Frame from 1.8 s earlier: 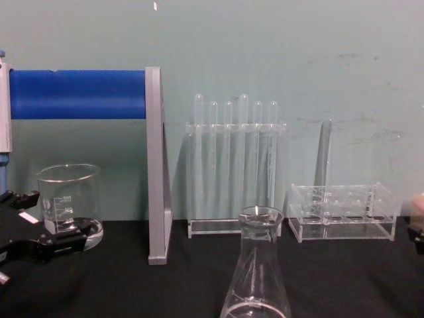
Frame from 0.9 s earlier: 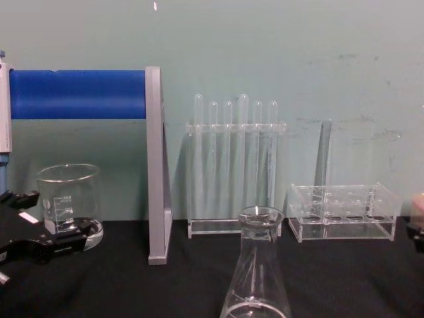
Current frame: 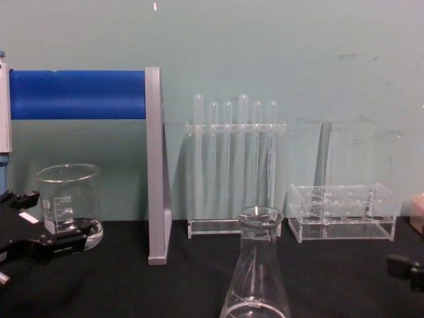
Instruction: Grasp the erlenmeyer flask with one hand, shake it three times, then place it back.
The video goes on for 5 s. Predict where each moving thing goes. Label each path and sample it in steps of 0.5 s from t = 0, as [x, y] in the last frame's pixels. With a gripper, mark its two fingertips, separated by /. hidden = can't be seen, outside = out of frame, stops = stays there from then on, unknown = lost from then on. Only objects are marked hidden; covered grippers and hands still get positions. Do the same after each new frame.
glass erlenmeyer flask: [256, 296] [256, 296] [256, 296] [256, 296] [256, 296] [256, 296] [256, 296] [256, 296] [256, 296] [264, 252] [254, 229]
robot's right gripper: [392, 262]/outside [319, 263]/[347, 227] [268, 261]/[297, 224] [243, 257]/[274, 223] [230, 256]/[261, 223] [231, 258]/[261, 224] [232, 254]/[259, 226] [239, 246]/[253, 231] [239, 246]/[253, 231] [248, 202]/[263, 191] [287, 131]/[308, 124]

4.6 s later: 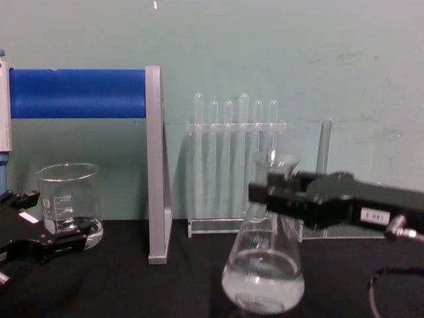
glass erlenmeyer flask: [266, 240] [251, 226] [237, 212] [223, 198] [337, 167] [377, 155] [298, 174] [242, 185] [313, 167] [330, 165] [276, 181]
robot's right gripper: [253, 187]/[269, 176] [301, 125]/[322, 118] [285, 124]/[306, 117] [207, 144]/[227, 131] [318, 115]/[339, 108] [395, 107]/[419, 100] [281, 118]/[302, 109] [203, 140]/[223, 127] [298, 114]/[319, 106] [398, 110]/[421, 104] [317, 121]/[337, 113]

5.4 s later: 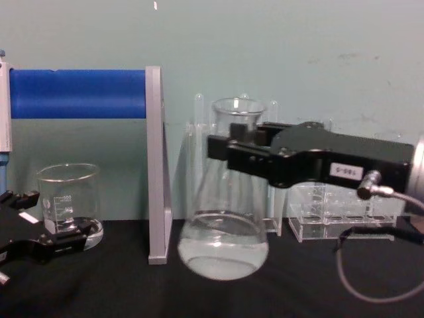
glass erlenmeyer flask: [227, 196] [305, 173] [359, 156] [312, 169] [243, 188] [236, 189] [238, 211] [241, 238] [241, 260] [240, 275] [240, 284]
robot's right gripper: [212, 141]/[231, 130] [254, 123]/[273, 114] [376, 106]/[397, 100] [332, 115]/[352, 108] [231, 134]/[249, 124] [217, 133]/[235, 123] [225, 156]/[242, 146] [225, 185]/[241, 174] [223, 209]/[239, 197] [221, 225]/[235, 212] [219, 235]/[233, 222]

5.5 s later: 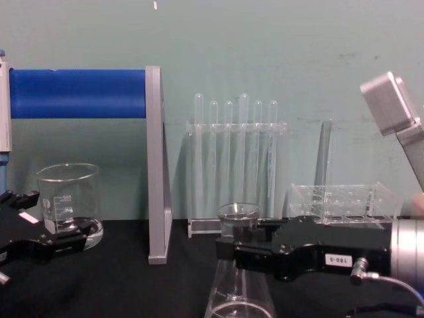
robot's right gripper: [220, 242]/[234, 228] [220, 243]/[234, 229] [220, 244]/[235, 229] [213, 251]/[242, 223] [212, 253]/[243, 222] [237, 272]/[266, 238] [308, 232]/[337, 205] [331, 140]/[377, 132] [326, 207]/[374, 199] [327, 215]/[374, 205] [326, 214]/[374, 205]

